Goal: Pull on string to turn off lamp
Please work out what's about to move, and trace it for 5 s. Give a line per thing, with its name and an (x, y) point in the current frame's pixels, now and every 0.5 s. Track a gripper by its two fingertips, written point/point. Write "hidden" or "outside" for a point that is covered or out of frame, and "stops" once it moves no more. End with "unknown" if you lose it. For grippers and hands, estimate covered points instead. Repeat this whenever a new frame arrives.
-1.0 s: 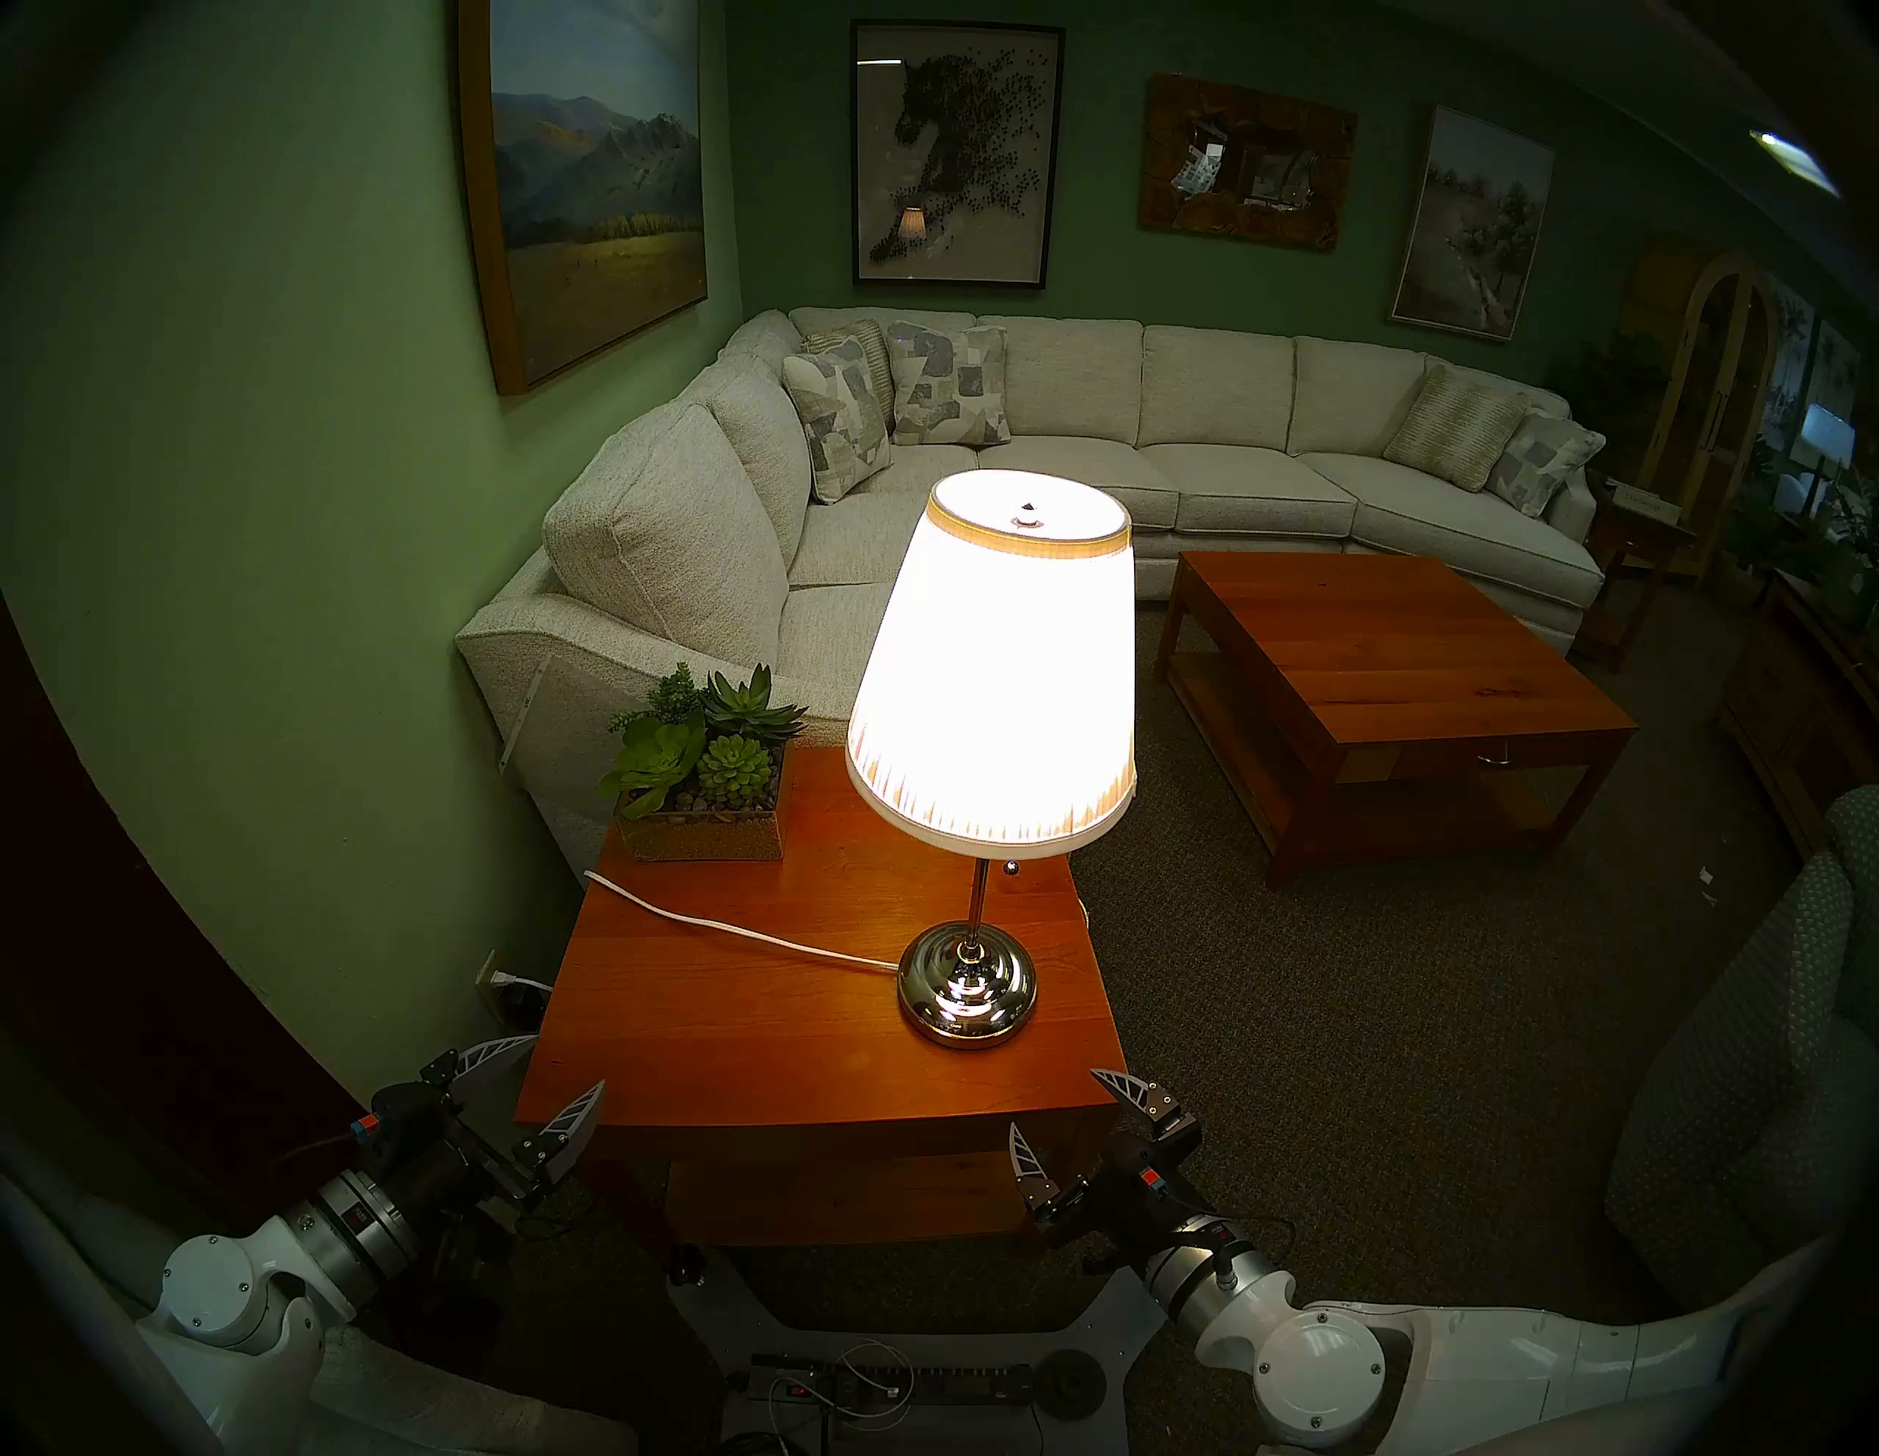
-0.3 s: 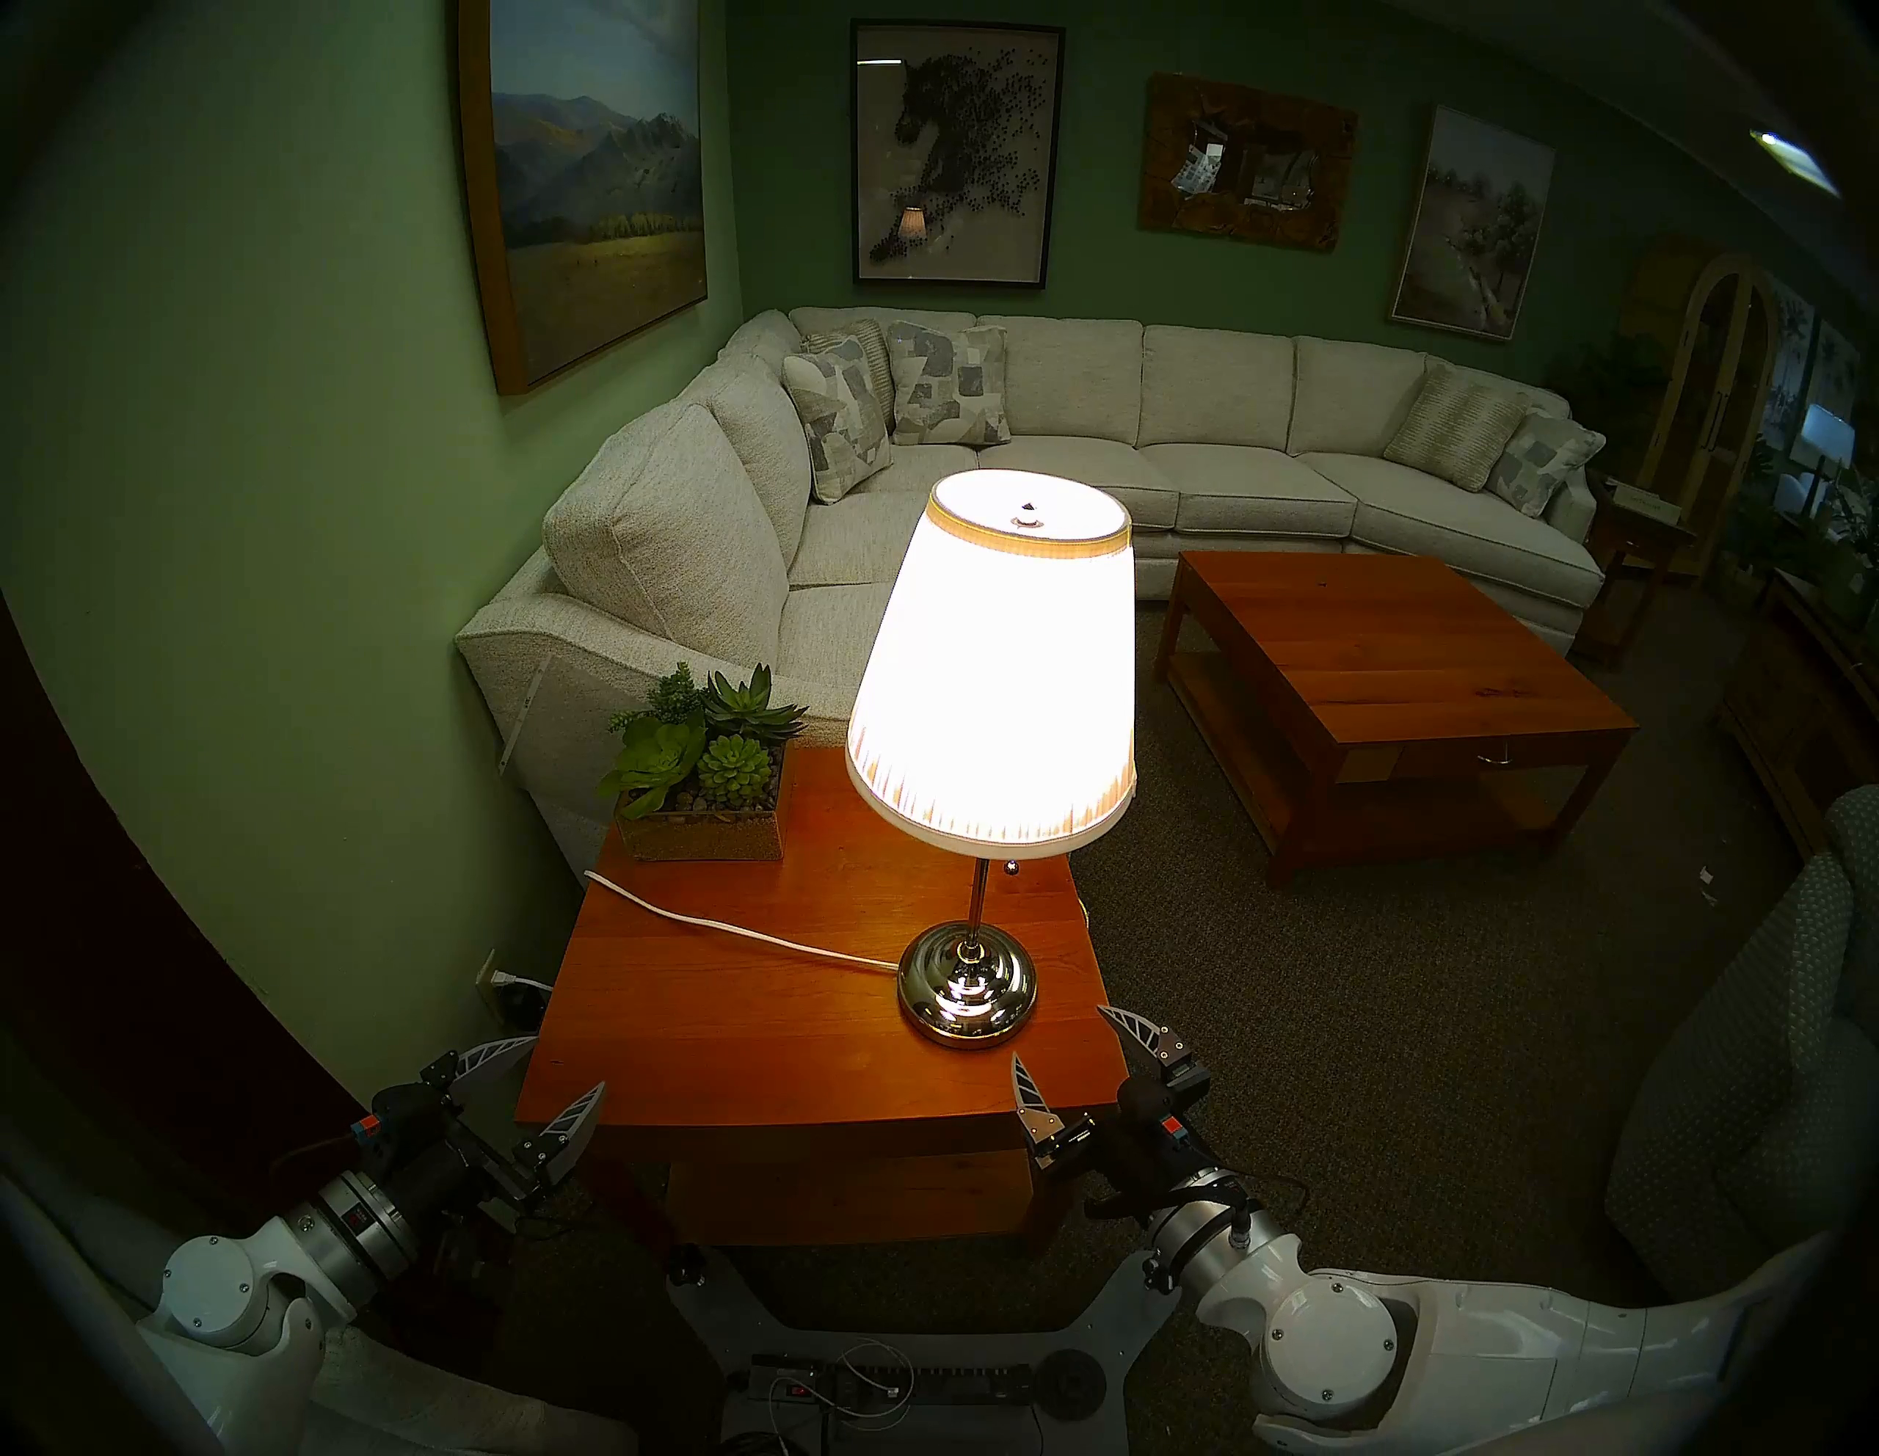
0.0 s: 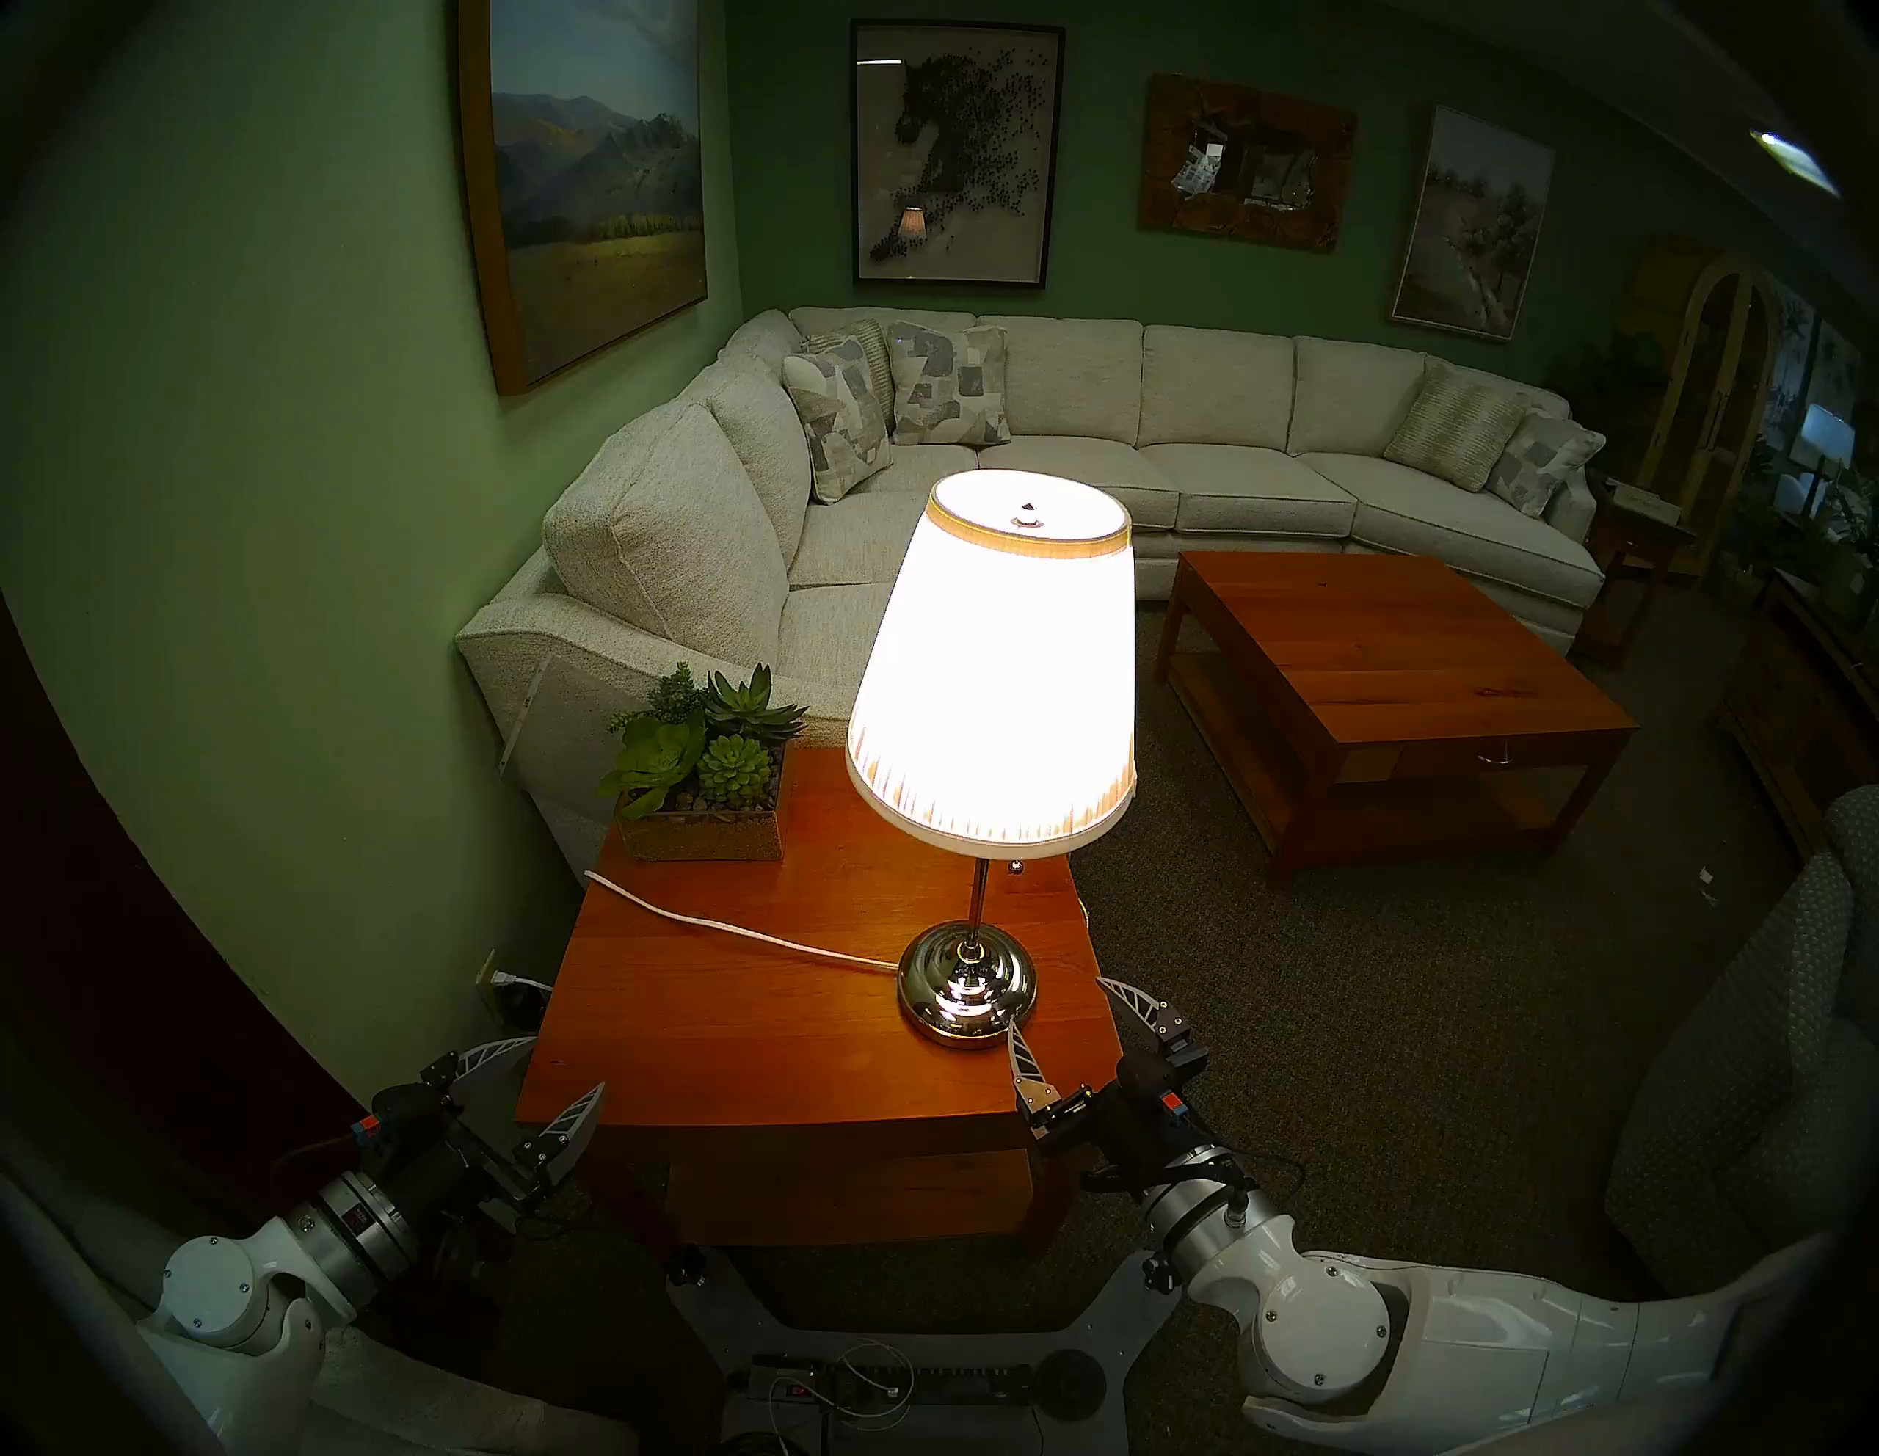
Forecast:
robot's right gripper: (1121, 1020)/(1039, 1063) (1106, 950)/(1025, 990) (1084, 912)/(1006, 950) (1078, 899)/(998, 938) (1098, 883)/(1018, 920) (1104, 858)/(1026, 892) (1078, 837)/(1010, 867) (1037, 879)/(1035, 880) (1025, 904)/(1023, 905) (1040, 876)/(1037, 877) (1057, 880)/(1054, 881)

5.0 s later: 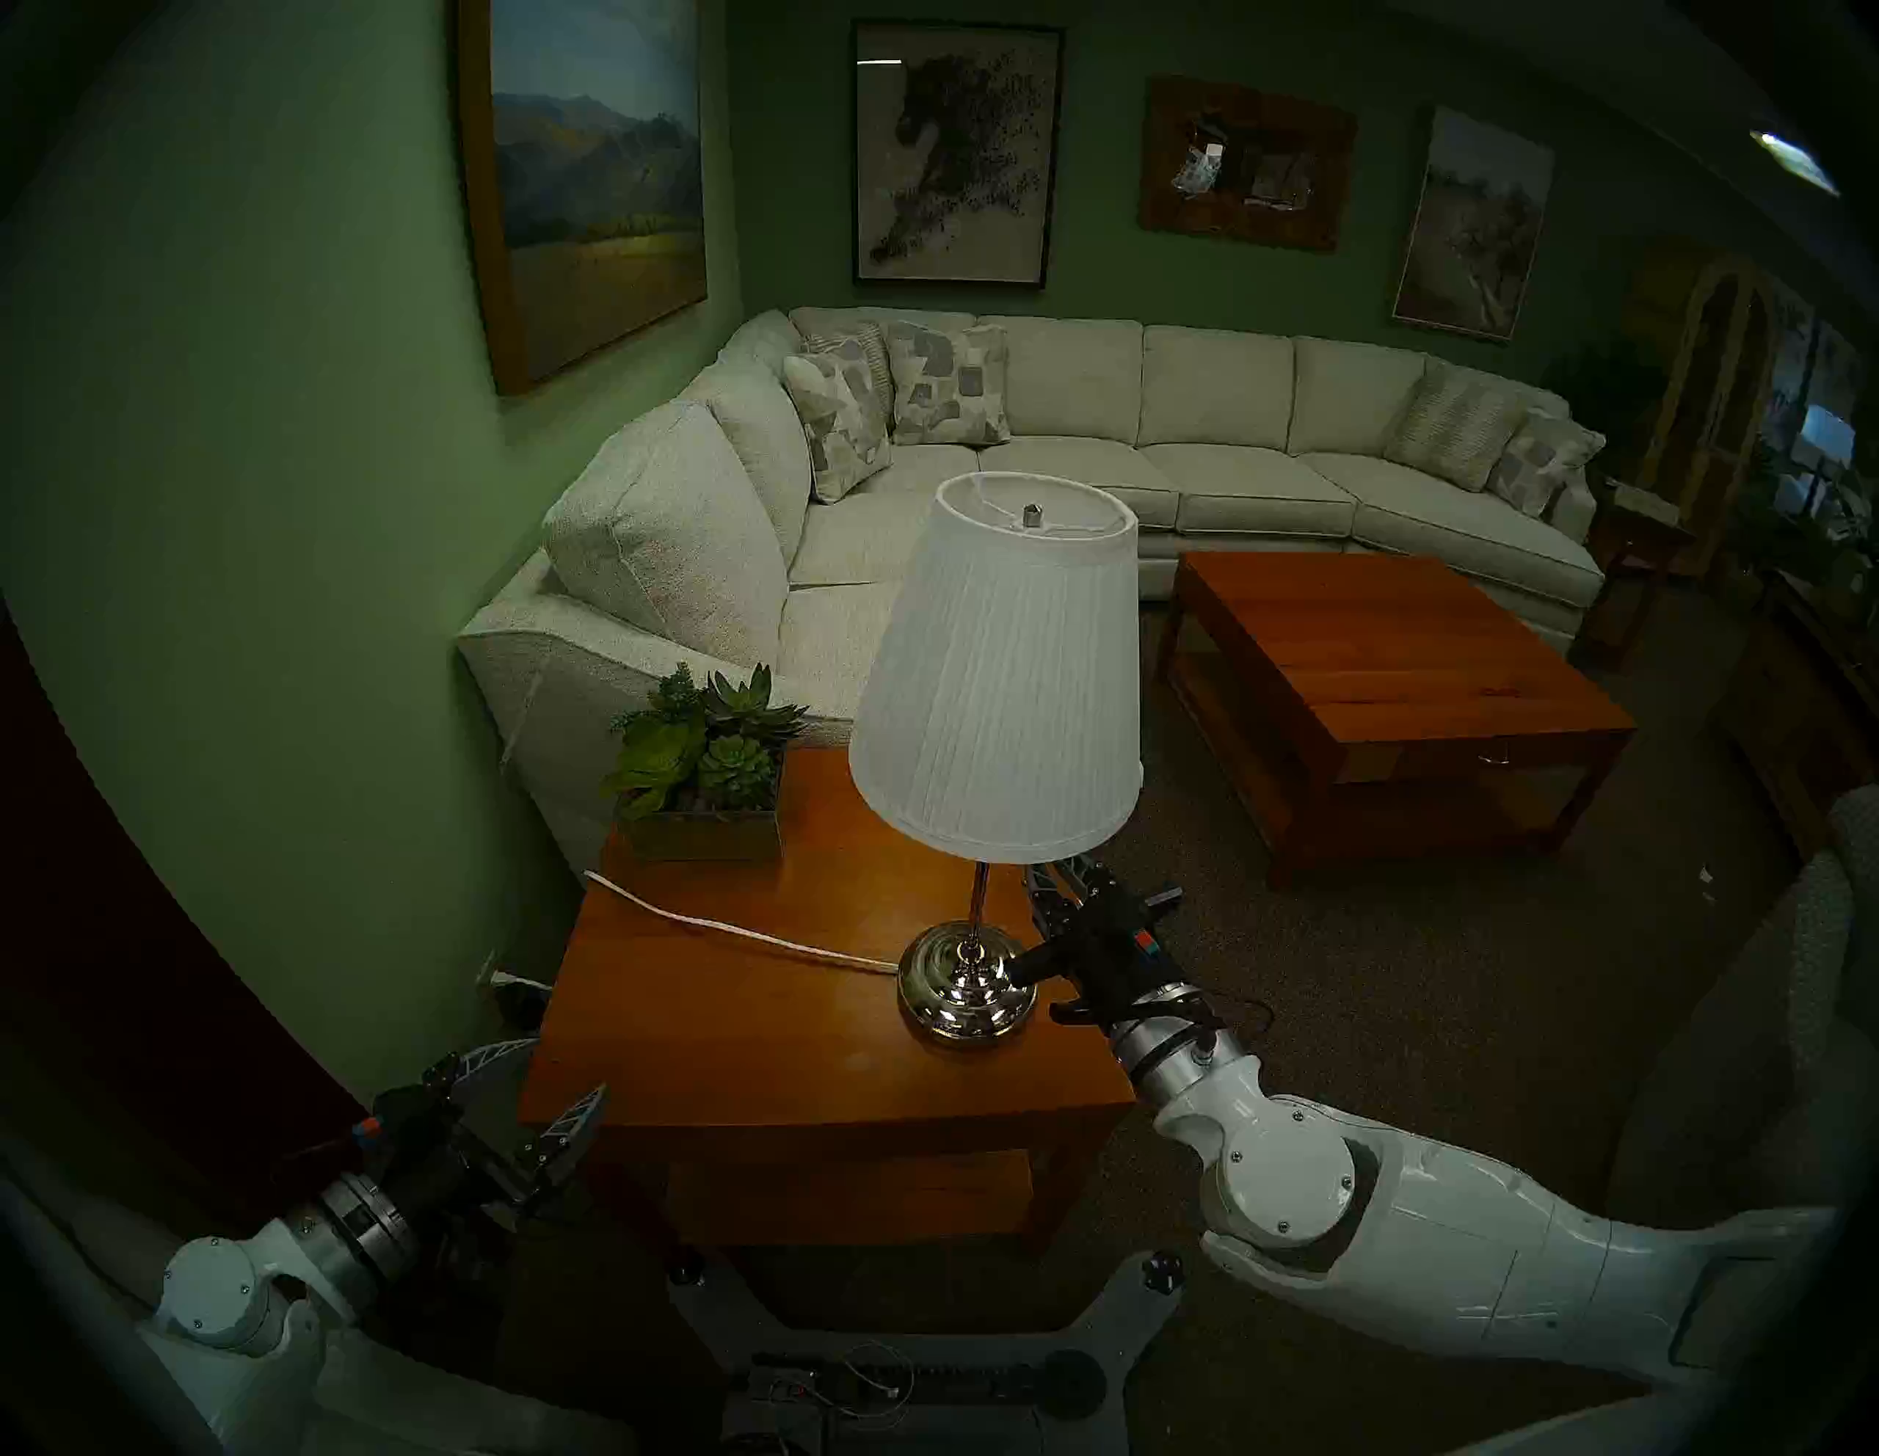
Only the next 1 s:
robot's right gripper: (1057, 880)/(1054, 881) (1094, 905)/(1060, 921) (1175, 957)/(1092, 997)

